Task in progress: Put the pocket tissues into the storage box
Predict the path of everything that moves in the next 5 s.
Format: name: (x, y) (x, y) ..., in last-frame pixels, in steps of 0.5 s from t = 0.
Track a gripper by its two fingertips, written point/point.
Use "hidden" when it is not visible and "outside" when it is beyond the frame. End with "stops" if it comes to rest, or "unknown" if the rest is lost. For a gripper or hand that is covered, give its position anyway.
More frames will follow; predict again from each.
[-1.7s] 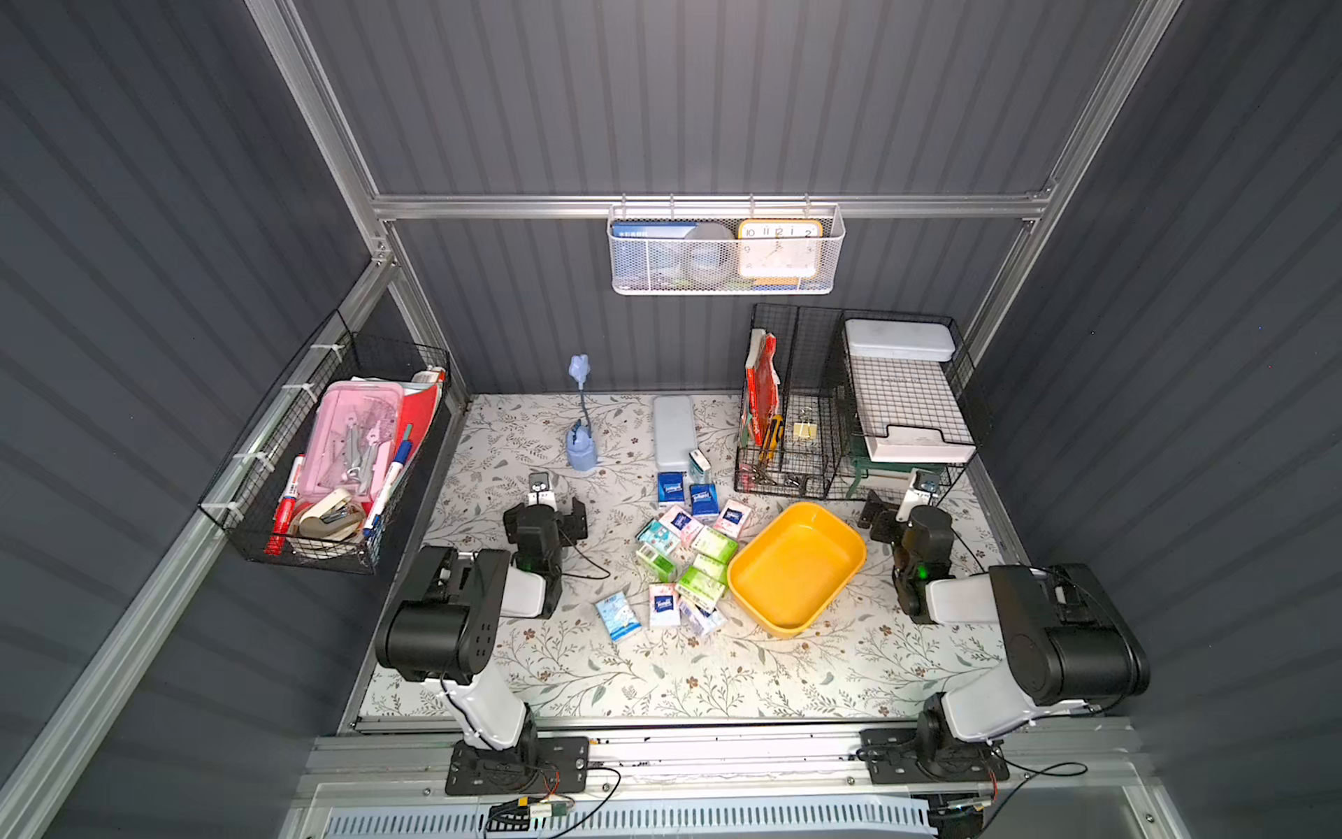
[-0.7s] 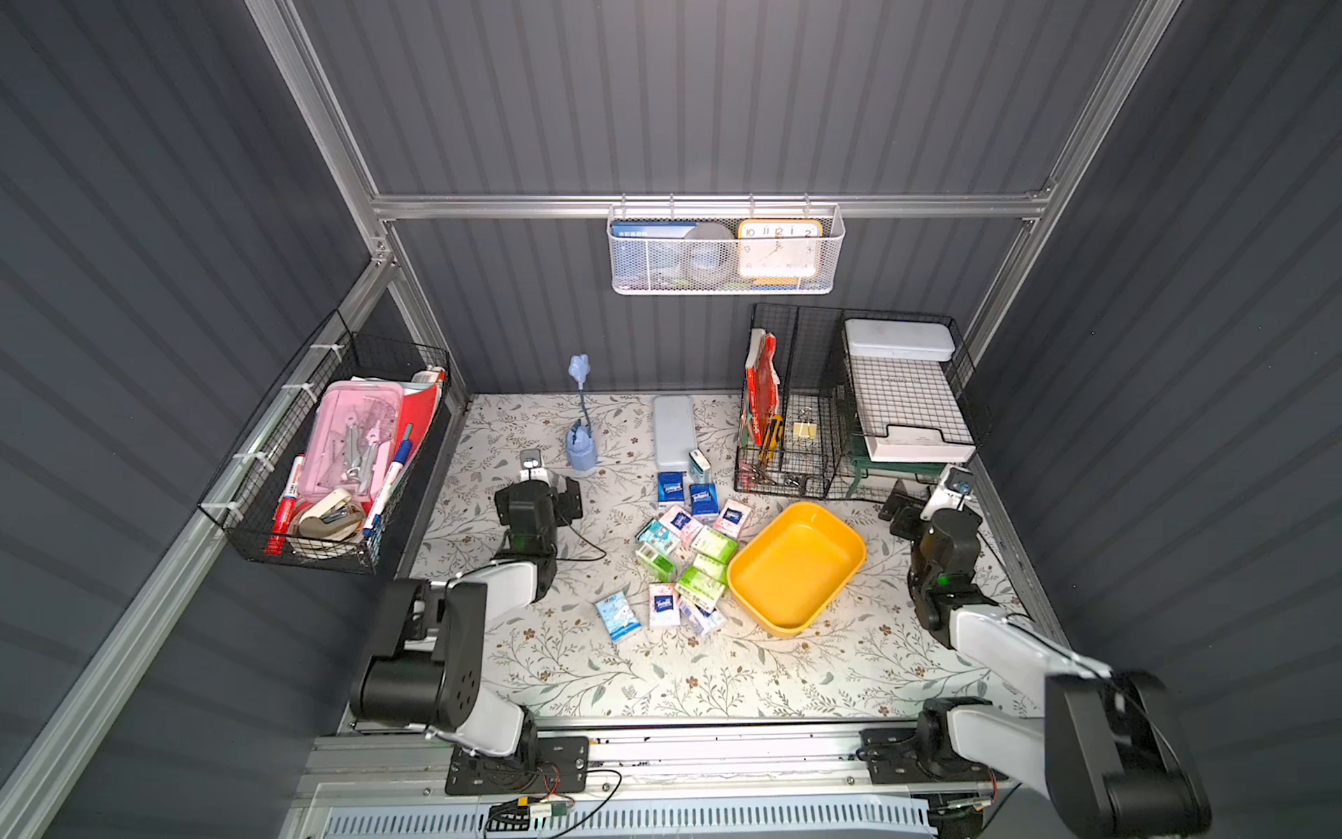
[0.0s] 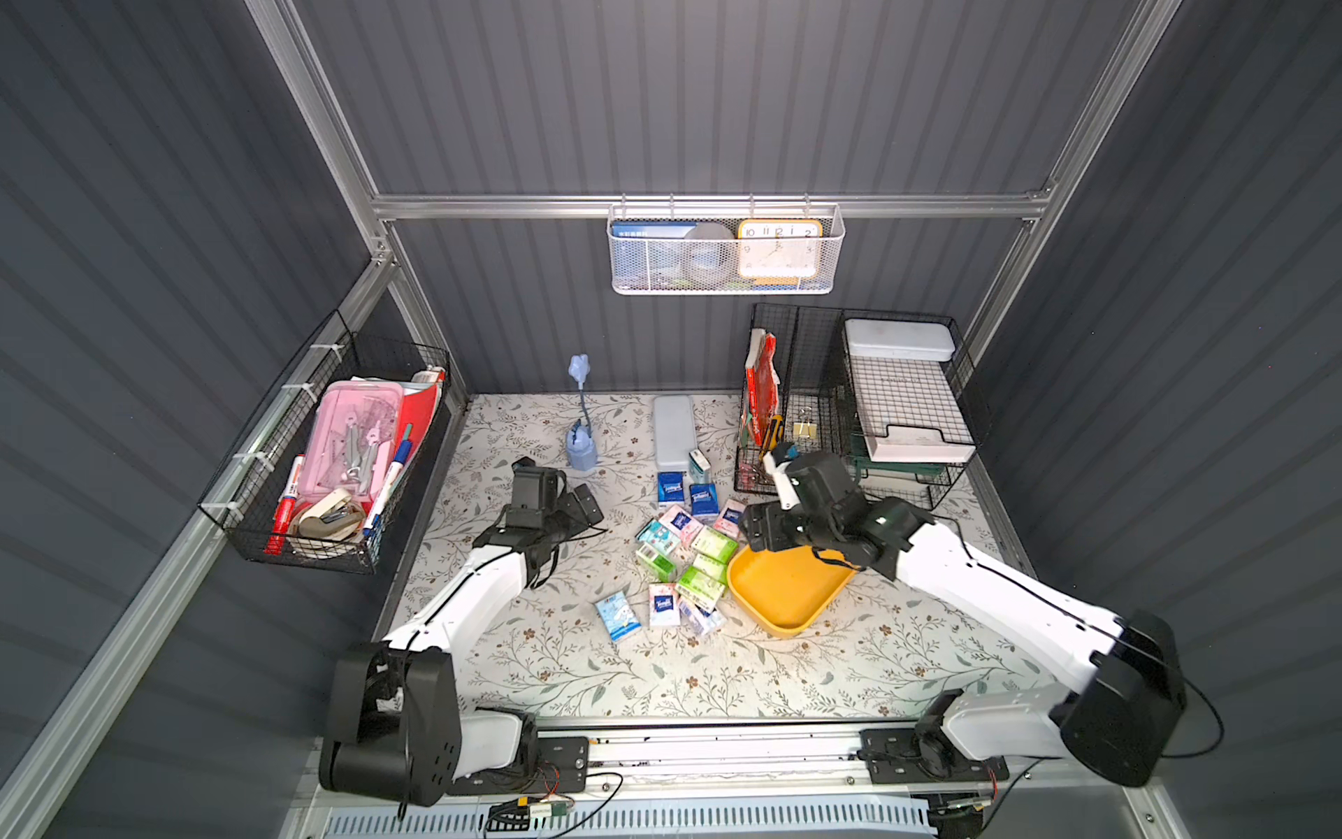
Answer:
light green tissue pack: (700, 587) (700, 587) (700, 589) (699, 593) (718, 572) (761, 550) (809, 541) (800, 549) (795, 540) stops
robot's left gripper: (549, 525)/(592, 501) (549, 555)/(585, 522) (548, 553)/(584, 520) (548, 551)/(584, 518) (548, 539)/(584, 507) (582, 513)/(621, 488) stops
robot's right gripper: (741, 522)/(780, 511) (667, 575)/(697, 557) (680, 593)/(707, 570) (683, 591)/(698, 578) (684, 568)/(698, 557) (768, 531)/(787, 523) (796, 527)/(814, 531) (801, 529)/(813, 539) (789, 515)/(809, 532) (778, 496)/(805, 513) (708, 566)/(739, 556)

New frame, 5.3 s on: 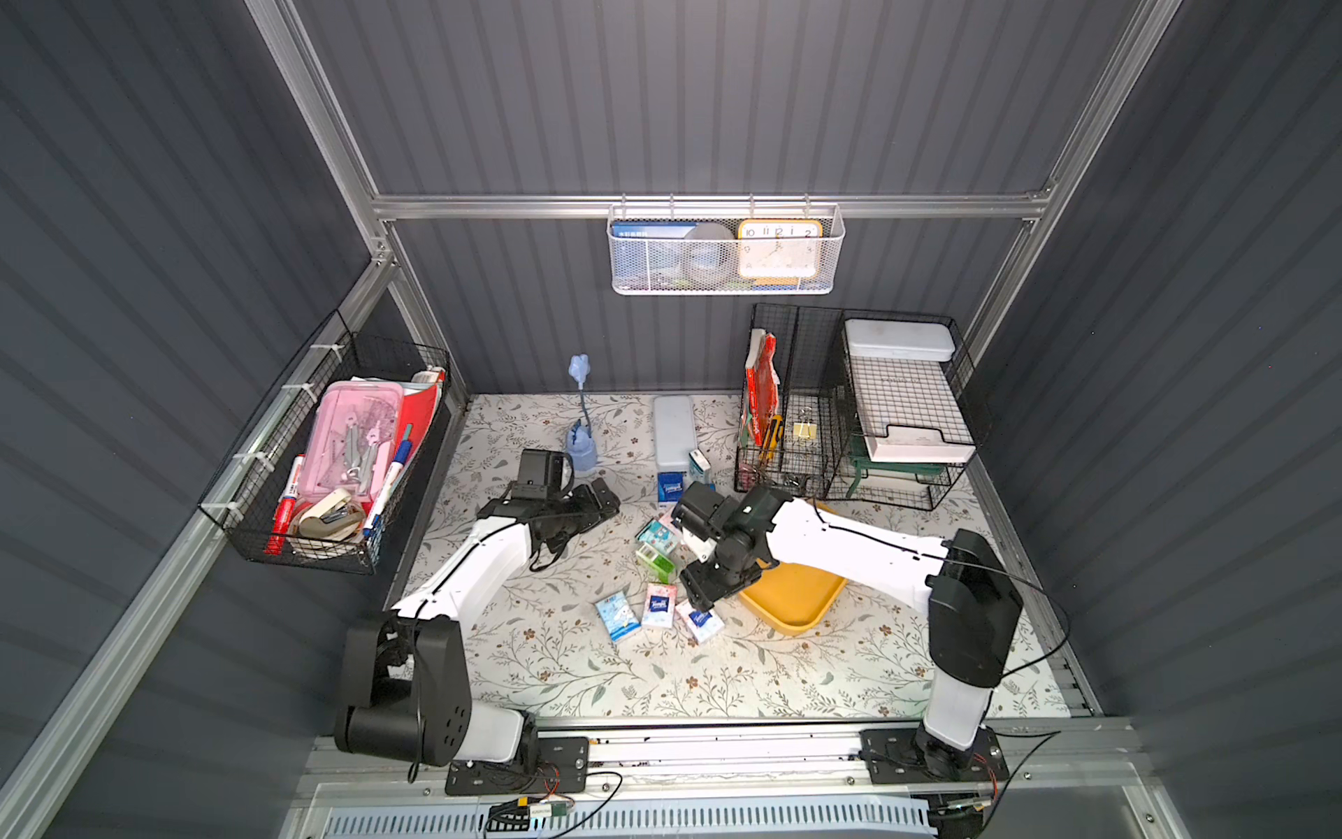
pink and white tissue pack: (700, 617) (700, 618) (698, 619) (704, 617) (703, 588) (777, 542) (797, 535) stops
robot's left gripper: (576, 528)/(616, 502) (550, 532)/(589, 501) (550, 533)/(589, 503) (549, 535)/(589, 504) (550, 533)/(590, 504) (589, 523)/(631, 500) (594, 524)/(636, 502) (593, 527)/(635, 505) (593, 527)/(635, 505) (592, 528)/(633, 505) (553, 546)/(589, 512)
robot's right gripper: (691, 602)/(719, 583) (686, 622)/(714, 596) (685, 625)/(711, 601) (690, 620)/(705, 606) (687, 589)/(703, 578) (760, 521)/(779, 521) (795, 515)/(812, 523) (790, 511)/(811, 523) (783, 506)/(814, 524) (742, 504)/(776, 509) (659, 533)/(687, 522)

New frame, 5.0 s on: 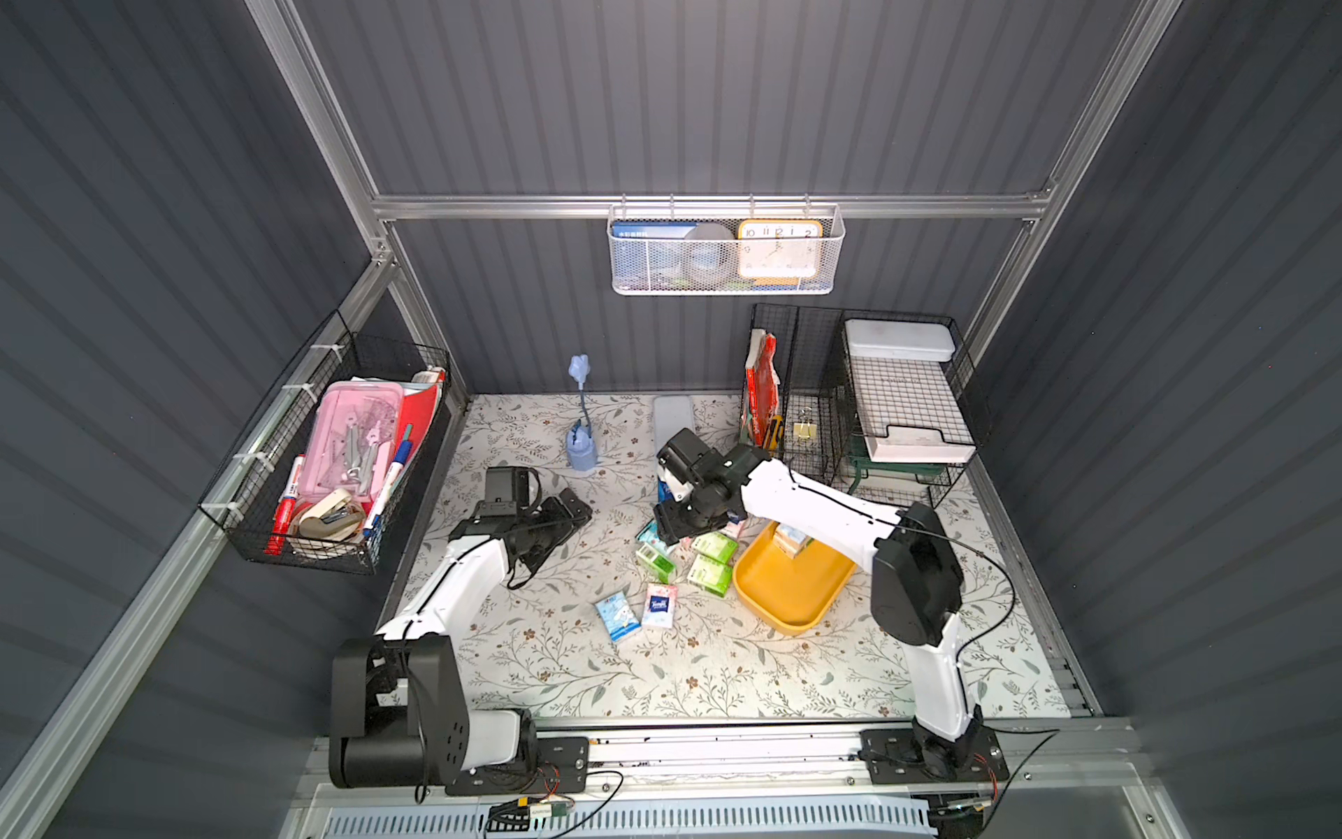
green tissue pack: (656, 562) (656, 563) (656, 565) (660, 561) (697, 534) (804, 522) (841, 544) (826, 545) (818, 545) (818, 545) hidden
robot's left gripper: (553, 546)/(589, 512) (549, 553)/(584, 518) (549, 554)/(584, 519) (548, 555)/(583, 520) (550, 531)/(588, 500) (611, 512)/(655, 495) (628, 518)/(675, 506) (635, 520)/(682, 510) (632, 519)/(680, 509) (620, 526)/(666, 512) (548, 536)/(587, 505)
robot's right gripper: (659, 533)/(687, 522) (642, 552)/(668, 534) (644, 565)/(664, 549) (652, 560)/(659, 554) (677, 518)/(686, 514) (800, 503)/(810, 506) (838, 525)/(846, 531) (820, 533)/(828, 539) (818, 520)/(834, 530) (738, 520)/(767, 526) (653, 568)/(692, 567)

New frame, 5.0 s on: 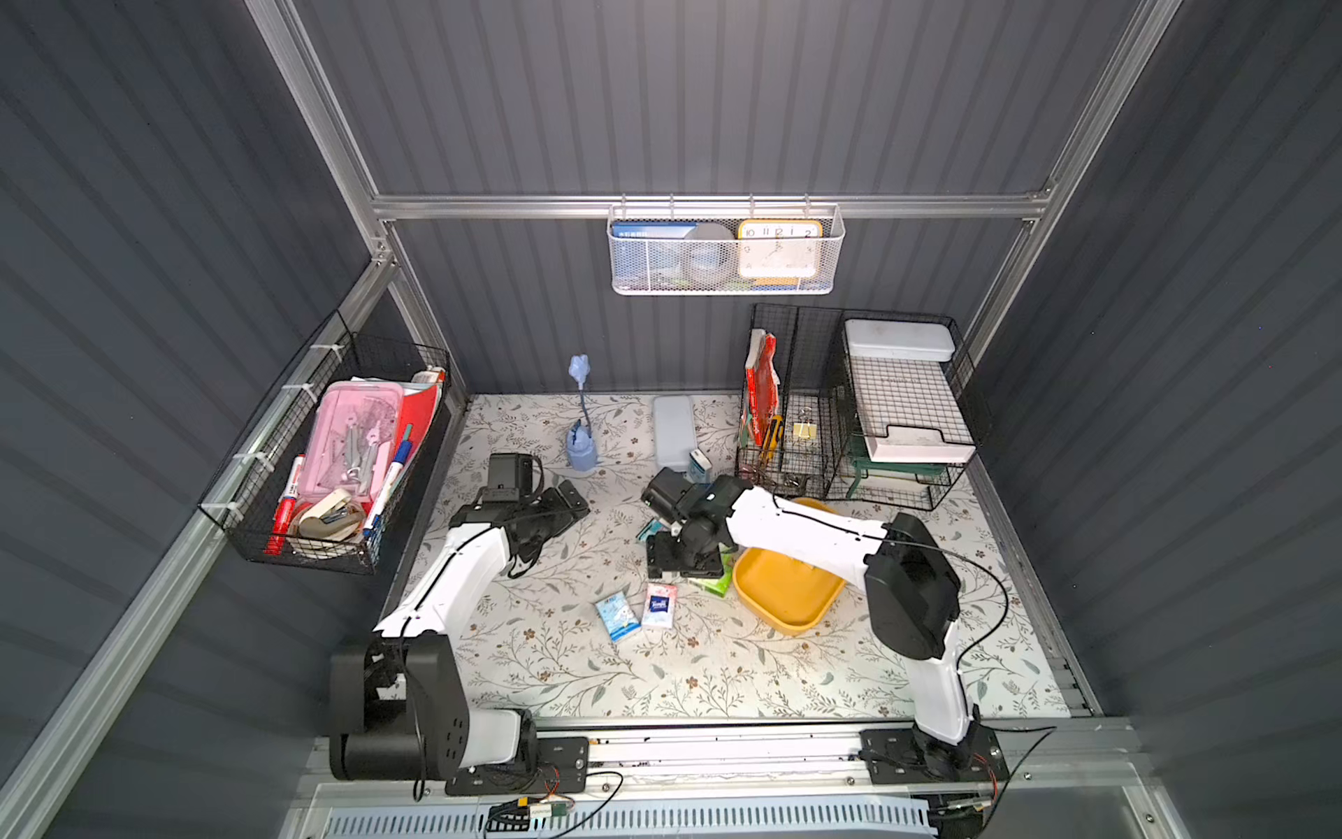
pink and white tissue pack: (658, 606) (658, 606) (666, 596) (675, 583) (722, 551) (818, 540) (847, 550) stops
robot's left gripper: (545, 537)/(585, 505) (547, 540)/(584, 506) (545, 540)/(583, 506) (544, 539)/(584, 508) (576, 526)/(619, 502) (604, 520)/(647, 500) stops
robot's right gripper: (650, 571)/(689, 569) (640, 592)/(679, 588) (642, 598)/(670, 595) (655, 590)/(671, 588) (714, 534)/(729, 536) (816, 523)/(832, 528) (843, 533)/(858, 538) (836, 535)/(851, 540) (831, 531)/(860, 542) (846, 518)/(859, 522) (842, 531)/(842, 531)

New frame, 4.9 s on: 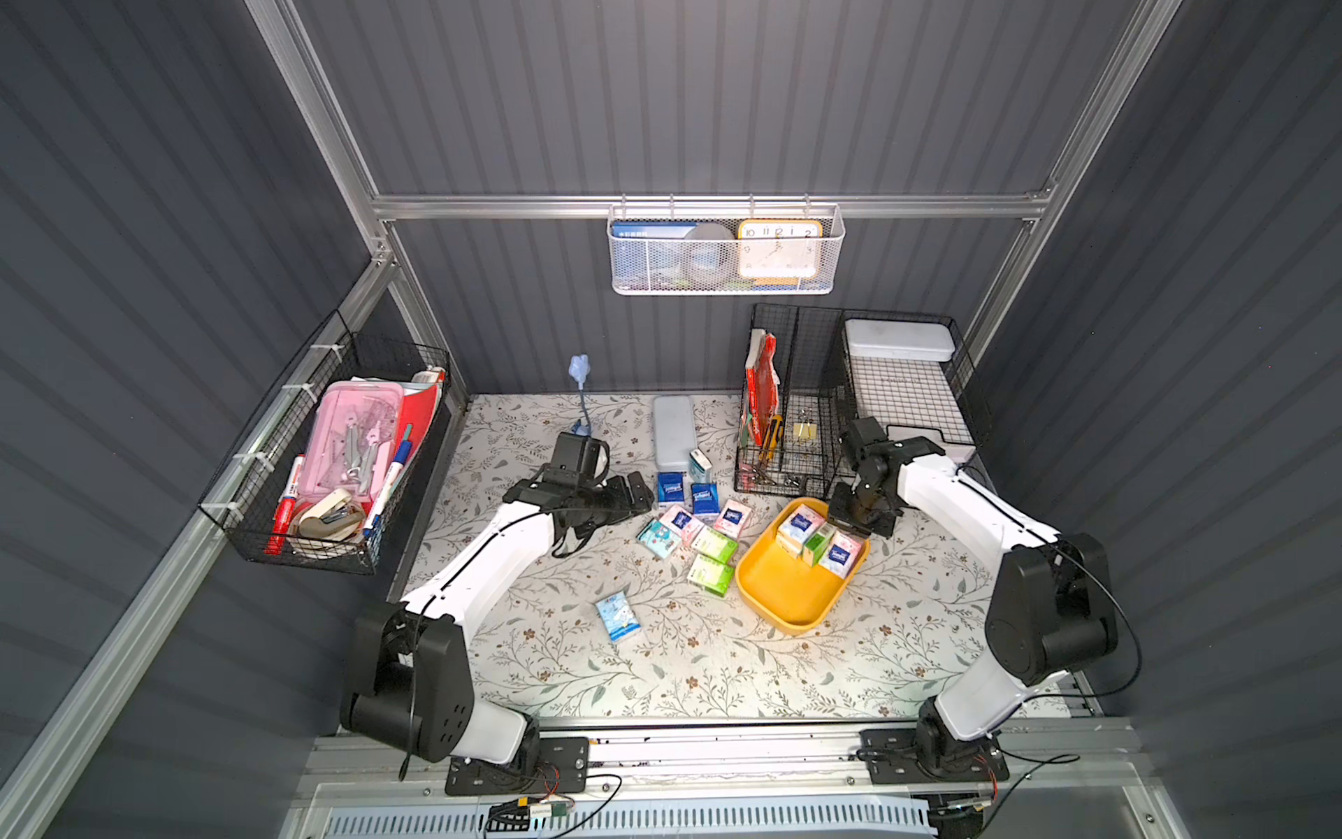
green and white tissue pack: (709, 575) (709, 575) (709, 575) (709, 575) (709, 575) (711, 575) (708, 579) (703, 581) (719, 544) (810, 543) (836, 550)
robot's left gripper: (607, 516)/(651, 498) (603, 519)/(648, 500) (584, 535)/(631, 514) (551, 560)/(591, 526) (553, 568)/(592, 533) (555, 565)/(593, 530) (556, 565)/(594, 530) (555, 565)/(594, 530) (565, 534)/(604, 502) (602, 520)/(643, 495) (604, 519)/(646, 495)
robot's right gripper: (844, 527)/(845, 527) (839, 533)/(839, 533) (769, 520)/(781, 521) (695, 554)/(714, 545) (692, 580)/(715, 559) (695, 582)/(717, 557) (688, 595)/(710, 568) (691, 586)/(702, 573) (691, 536)/(707, 530) (801, 526)/(819, 531) (836, 532)/(852, 542)

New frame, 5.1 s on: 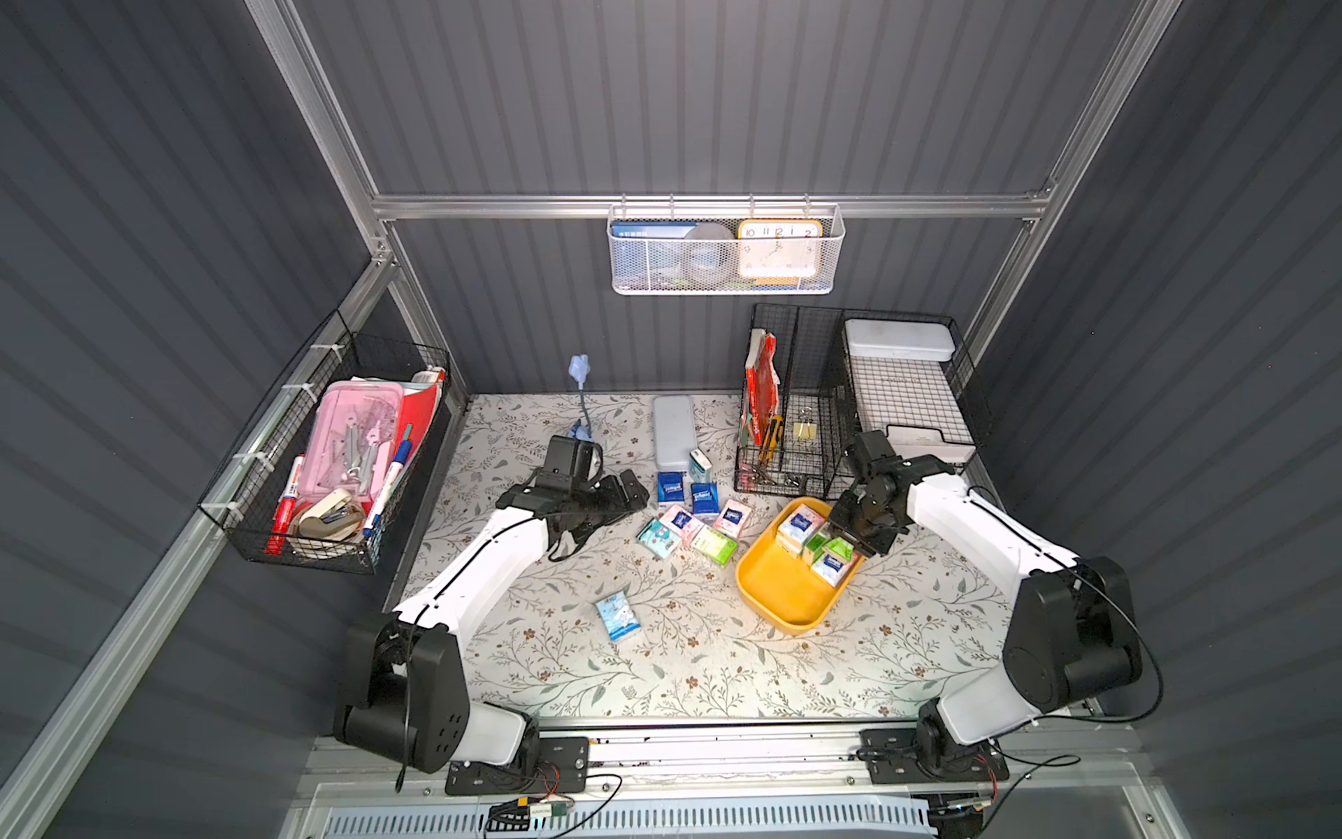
light blue tissue pack: (617, 615) (617, 615) (617, 615) (617, 615) (617, 615) (617, 615) (621, 617) (625, 612) (658, 493) (751, 536) (780, 565)
robot's left gripper: (604, 519)/(646, 495) (604, 520)/(647, 497) (602, 520)/(645, 497) (588, 529)/(633, 504) (567, 575)/(613, 546) (584, 617)/(627, 590) (605, 619)/(640, 602) (615, 608)/(633, 601) (656, 483)/(673, 481) (777, 511)/(794, 518) (785, 551)/(801, 560)
robot's right gripper: (833, 531)/(849, 542) (826, 540)/(848, 555) (831, 527)/(861, 547) (768, 518)/(801, 524) (682, 545)/(714, 541) (747, 525)/(780, 529) (794, 512)/(827, 521) (798, 516)/(831, 525) (813, 510)/(845, 522) (848, 510)/(879, 526) (856, 515)/(886, 533)

